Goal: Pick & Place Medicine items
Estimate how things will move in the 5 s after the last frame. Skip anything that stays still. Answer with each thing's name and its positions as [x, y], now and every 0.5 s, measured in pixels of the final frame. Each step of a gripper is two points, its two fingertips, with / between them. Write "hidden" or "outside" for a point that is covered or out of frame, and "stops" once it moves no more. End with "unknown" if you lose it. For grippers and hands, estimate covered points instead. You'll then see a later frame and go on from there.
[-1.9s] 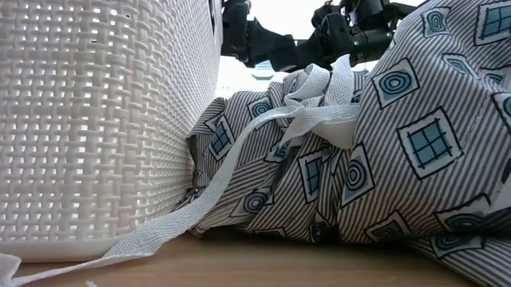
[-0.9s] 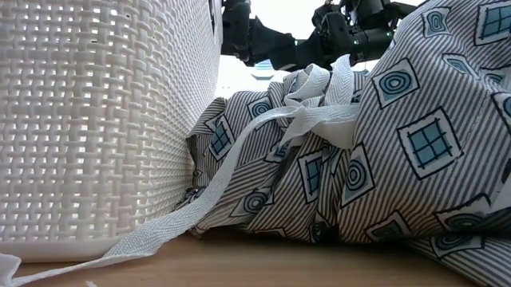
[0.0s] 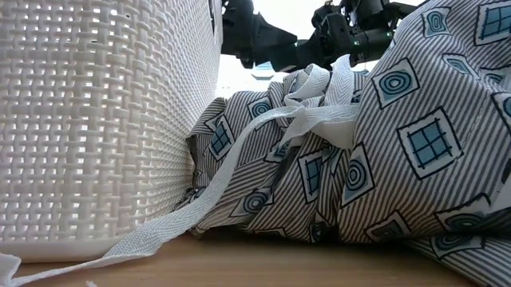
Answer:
left gripper: [297, 37]/[289, 53] [293, 38]/[286, 55] [293, 16]/[285, 32] [287, 6]/[279, 23] [268, 3]/[262, 15] [246, 1]/[243, 7] [237, 0]/[235, 6] [237, 0]/[235, 9] [236, 2]/[234, 12] [234, 10]/[232, 23] [233, 12]/[232, 26]
right gripper: [291, 49]/[295, 66] [291, 49]/[296, 67] [301, 49]/[306, 66] [367, 46]/[375, 61] outside outside outside outside outside outside outside

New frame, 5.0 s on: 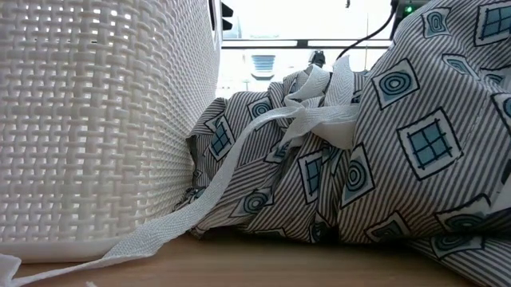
left gripper: [233, 12]/[232, 26] [233, 12]/[232, 26] [233, 12]/[232, 26] [232, 17]/[231, 30] [231, 17]/[231, 31] [231, 18]/[231, 31] [231, 18]/[231, 31] [230, 20]/[230, 33] stops
right gripper: outside outside outside [374, 70]/[386, 78] [350, 81]/[364, 87] [313, 92]/[329, 97] [286, 111]/[302, 115] [283, 125]/[299, 128] [286, 131]/[299, 134] [288, 132]/[299, 135] [290, 117]/[300, 120]

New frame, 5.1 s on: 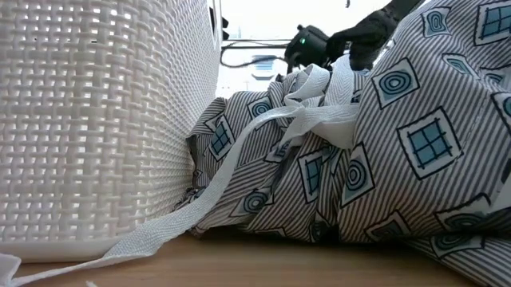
right gripper: [291, 112]/[300, 115] [327, 61]/[336, 67] [390, 51]/[398, 57] outside outside outside outside outside outside outside outside

